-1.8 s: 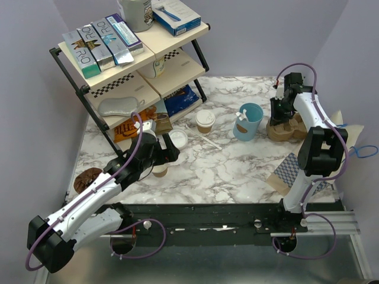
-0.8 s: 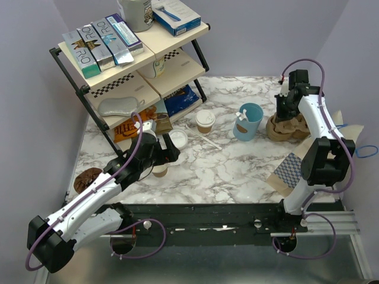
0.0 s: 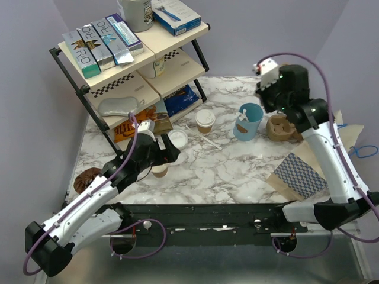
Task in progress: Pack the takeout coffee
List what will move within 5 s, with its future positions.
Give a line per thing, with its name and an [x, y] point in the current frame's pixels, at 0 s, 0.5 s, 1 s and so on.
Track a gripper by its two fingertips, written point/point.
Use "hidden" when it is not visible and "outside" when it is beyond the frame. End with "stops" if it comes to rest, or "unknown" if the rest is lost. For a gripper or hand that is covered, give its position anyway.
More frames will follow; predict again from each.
brown cardboard cup carrier: [286, 85] [242, 128] [198, 170] [193, 179] stops
blue checkered paper bag: [314, 159] [314, 159] [314, 159] [314, 159] [314, 159] [314, 159] [316, 158] [325, 154] [287, 116] [256, 107] [251, 132]
robot's left gripper: [161, 154]/[179, 151] [150, 156]/[167, 151] [146, 160]/[163, 155] [146, 160]/[164, 154] [152, 157]/[170, 152] [159, 155]/[176, 152] [161, 156]/[178, 152] stops
robot's right gripper: [262, 99]/[262, 99] [214, 163]/[214, 163] [191, 190]/[191, 190] [185, 185]/[201, 168] [290, 114]/[315, 123] [284, 124]/[309, 136] [298, 141]/[311, 148] [315, 130]/[315, 130] [286, 121]/[286, 121] [273, 125]/[273, 125] [259, 139]/[259, 139]

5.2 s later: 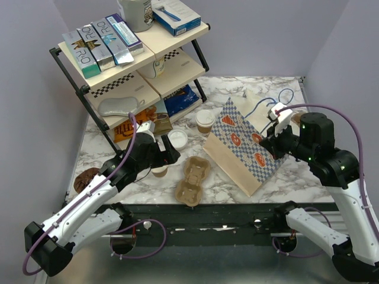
brown cardboard cup carrier: [193, 180] [193, 180] [193, 180] [193, 180] [193, 180] [193, 180] [193, 180] [193, 173] [196, 136] [239, 113] [262, 111]
robot's left gripper: [162, 157]/[179, 154] [161, 158]/[179, 154] [160, 158]/[177, 155] [148, 162]/[166, 157] [141, 165]/[160, 159] [141, 165]/[160, 159] [141, 165]/[159, 159] [140, 165]/[158, 159] [141, 161]/[159, 155] [195, 108]/[211, 109] [234, 107]/[247, 119]
robot's right gripper: [260, 142]/[260, 142] [249, 156]/[259, 147] [250, 137]/[263, 118] [184, 177]/[190, 155] [185, 185]/[191, 166] [190, 192]/[197, 174] [188, 187]/[193, 177] [189, 181]/[193, 173] [195, 136]/[202, 129] [240, 102]/[250, 101] [266, 106]/[275, 107]

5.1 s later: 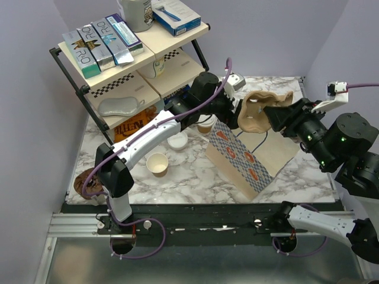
brown cardboard cup carrier: [264, 111] [262, 114] [256, 123] [249, 137] [253, 138] [254, 133] [252, 133] [244, 143] [239, 153] [232, 158] [229, 162]
blue checkered paper bag: [249, 149] [248, 151] [244, 155] [237, 160] stops
robot's left gripper: [234, 108]/[247, 120] [223, 123]/[226, 125] [208, 137]/[208, 137] [206, 142]/[206, 142] [207, 144]/[207, 144] stops
robot's right gripper: [265, 106]/[274, 107] [263, 109]/[272, 109] [251, 119]/[257, 120] [252, 134]/[258, 137] [255, 136]/[262, 141] [259, 129]/[265, 135] [250, 129]/[257, 135] [245, 142]/[252, 148] [239, 151]/[247, 155] [232, 155]/[240, 160] [226, 162]/[234, 166]

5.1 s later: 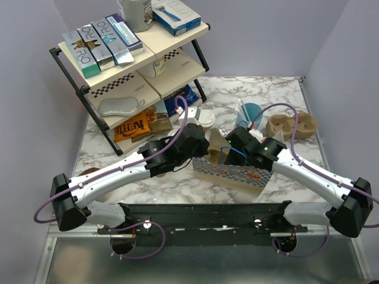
blue checkered paper bag: [236, 162] [236, 161] [237, 161] [240, 161] [243, 159] [243, 159] [243, 159] [243, 159] [243, 159] [240, 155] [239, 153]
robot's left gripper: [209, 143]/[209, 143] [209, 143]/[209, 143] [209, 143]/[209, 143] [211, 142]/[211, 142] [212, 141]/[212, 141] [206, 138]/[223, 137] [203, 129]/[225, 128] [175, 121]/[196, 118] [157, 137]/[177, 134] [151, 143]/[170, 139] [150, 141]/[169, 138]
robot's right gripper: [225, 164]/[234, 168] [223, 168]/[233, 173] [219, 164]/[235, 172] [226, 151]/[245, 160] [236, 137]/[255, 143] [249, 129]/[269, 131] [251, 123]/[273, 122] [241, 112]/[262, 101] [212, 78]/[236, 72] [204, 91]/[223, 88] [205, 96]/[223, 94]

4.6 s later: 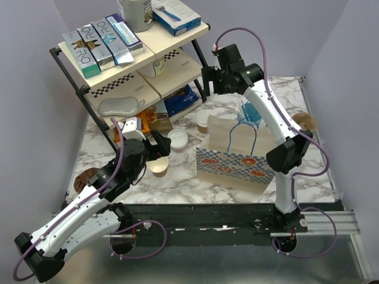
brown cardboard cup carrier: hidden hidden hidden hidden hidden [226, 169] [227, 176] [227, 179] [224, 180] [222, 180] [220, 179]
blue checkered paper bag: [239, 154] [239, 152] [239, 151] [239, 151] [239, 154] [239, 157] [236, 172] [234, 176] [232, 176] stops
robot's left gripper: [150, 142]/[169, 139] [151, 141]/[170, 138] [176, 120]/[194, 120] [189, 136]/[213, 134] [193, 149]/[215, 142] [195, 157]/[206, 155] [195, 159]/[196, 159] [198, 156]/[198, 157] [189, 154]/[189, 154] [194, 151]/[194, 151] [194, 155]/[194, 155]
robot's right gripper: [204, 94]/[223, 91] [206, 95]/[225, 93] [247, 82]/[270, 84] [269, 96]/[293, 100] [272, 99]/[296, 105] [271, 98]/[295, 104] [271, 98]/[295, 103] [272, 98]/[297, 102] [262, 101]/[286, 100] [255, 96]/[279, 91] [237, 128]/[245, 102]

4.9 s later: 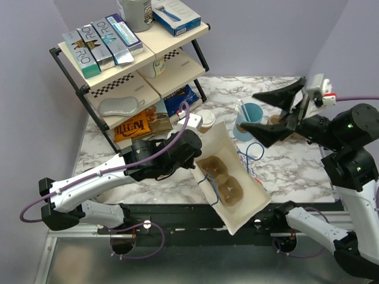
brown cardboard cup carrier: [220, 180] [220, 171] [221, 161] [221, 152] [218, 157] [216, 163] [217, 170] stops
blue checkered paper bag: [230, 177] [229, 169] [229, 161] [228, 153] [225, 155] [222, 156] [227, 159] [232, 161] stops
robot's left gripper: [194, 154]/[194, 154] [195, 155]/[195, 155] [192, 146]/[192, 146] [194, 135]/[194, 135] [193, 140]/[193, 140] [194, 138]/[194, 138] [196, 132]/[198, 132] [183, 122]/[206, 122] [195, 150]/[219, 149] [214, 149]/[239, 146] [210, 154]/[215, 153]
robot's right gripper: [240, 121]/[251, 95] [209, 166]/[215, 151] [218, 143]/[232, 127] [208, 142]/[217, 127] [214, 149]/[225, 137] [220, 146]/[236, 128] [229, 135]/[248, 118] [233, 130]/[255, 117] [262, 111]/[290, 112] [282, 108]/[309, 115] [277, 109]/[305, 114]

